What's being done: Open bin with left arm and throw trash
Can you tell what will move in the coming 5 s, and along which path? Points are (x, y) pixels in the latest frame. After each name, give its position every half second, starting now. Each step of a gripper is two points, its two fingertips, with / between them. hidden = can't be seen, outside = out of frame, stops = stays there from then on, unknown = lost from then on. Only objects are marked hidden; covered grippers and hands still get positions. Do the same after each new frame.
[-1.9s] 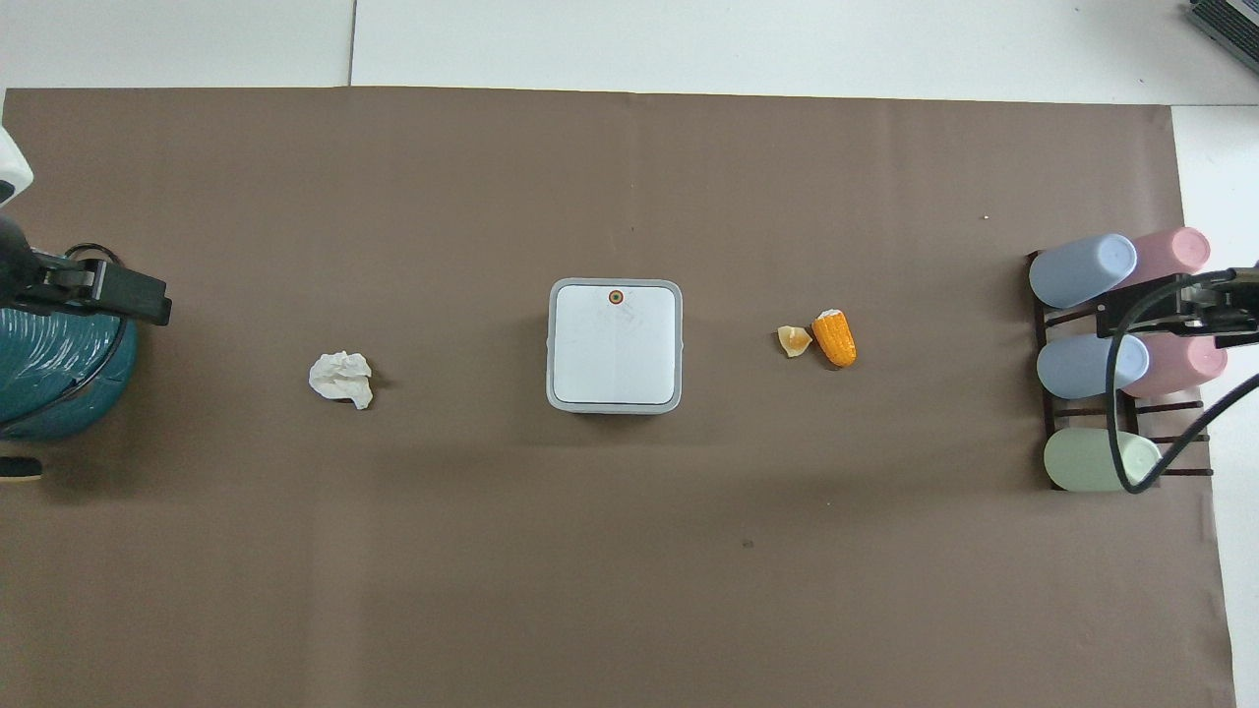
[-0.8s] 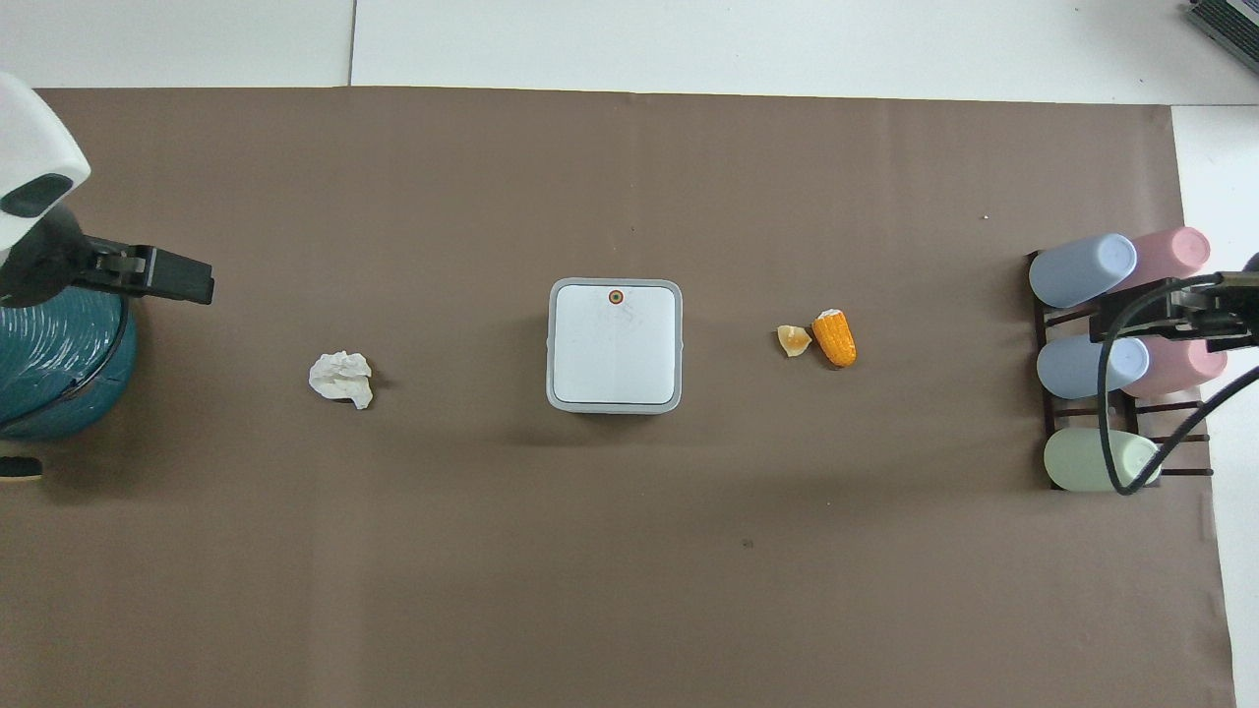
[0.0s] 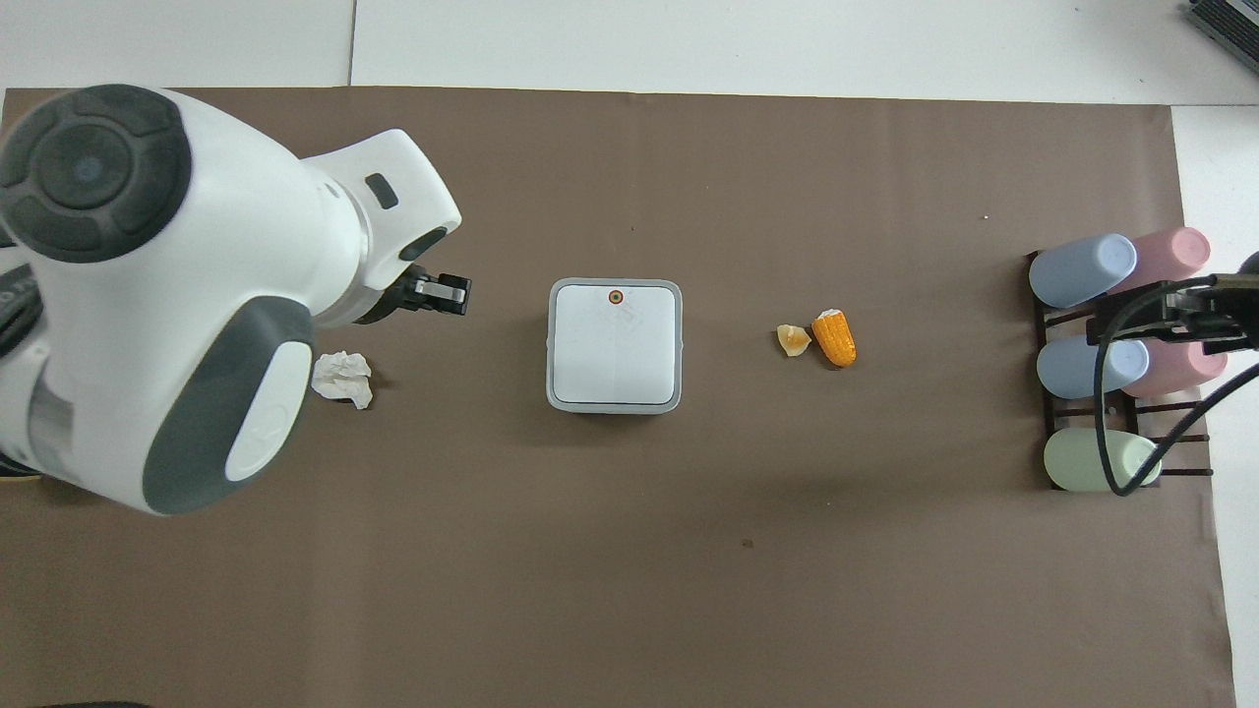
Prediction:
white bin lid: (614, 344) (614, 344) (614, 344) (614, 344) (614, 344) (614, 368) (614, 387) stops
orange food piece: (834, 336) (834, 336) (834, 336) (834, 336) (834, 336) (835, 336) (838, 325) (797, 280) (701, 304) (646, 327) (653, 340)
robot's left gripper: (442, 294)/(405, 286) (542, 276)/(541, 276) (590, 279)/(589, 279) (611, 293)/(610, 292) (610, 299)/(609, 299) (518, 325)/(517, 325) (436, 300)/(420, 297) (403, 306)/(324, 294) (364, 329)/(289, 318) (371, 373)/(301, 363) (355, 376)/(331, 373)
robot's right gripper: (1207, 339)/(1097, 331) (1207, 339)/(1097, 331) (1163, 318)/(1058, 313) (983, 290)/(901, 297) (900, 308)/(836, 325) (881, 330)/(820, 346) (859, 331)/(835, 336) (809, 282)/(781, 279) (665, 305)/(638, 296) (647, 333)/(621, 324) (675, 338)/(606, 313)

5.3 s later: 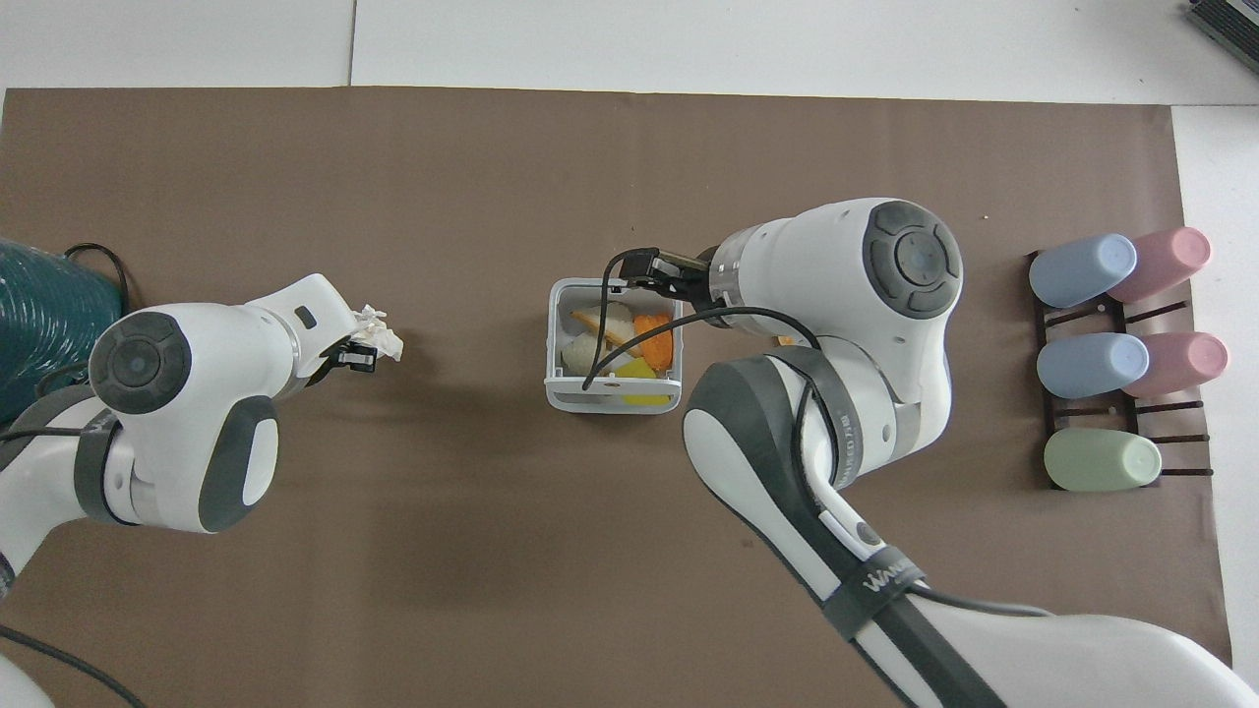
crumpled white tissue: (372, 334) (435, 290) (550, 303) (598, 335) (585, 357) stops
small pale yellow food scrap: (793, 340) (793, 340) (793, 340) (796, 337) (800, 331) (787, 296) (694, 298) (618, 330) (622, 357) stops
robot's left gripper: (348, 342)/(346, 342) (380, 290)/(378, 290) (528, 309)/(526, 308) (611, 328)/(579, 319) (564, 334)/(482, 318) (367, 319)/(276, 318) (189, 306)/(90, 298) (140, 300)/(31, 291) (148, 323)/(41, 314) stops
robot's right gripper: (712, 305)/(641, 279) (864, 256)/(791, 249) (863, 309)/(800, 325) (839, 326)/(780, 347) (812, 334)/(798, 338) (808, 294)/(803, 294) (678, 298)/(673, 296) (636, 335)/(624, 331) (666, 346)/(600, 322) (775, 268)/(701, 244) (1001, 237)/(914, 224)

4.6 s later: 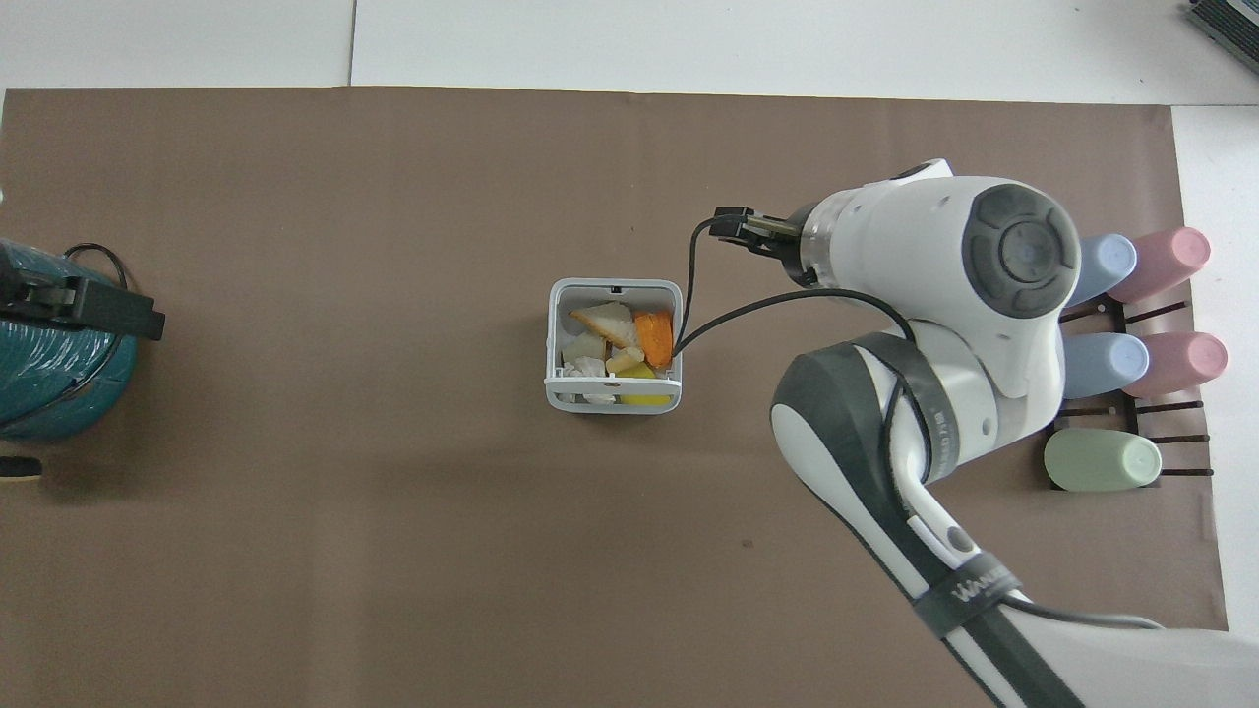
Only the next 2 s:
robot's right gripper: (810, 255)/(735, 230) (1045, 244)/(953, 233) (1207, 305)/(1098, 297) (1213, 320)/(1102, 313) (1226, 323)/(1110, 321)

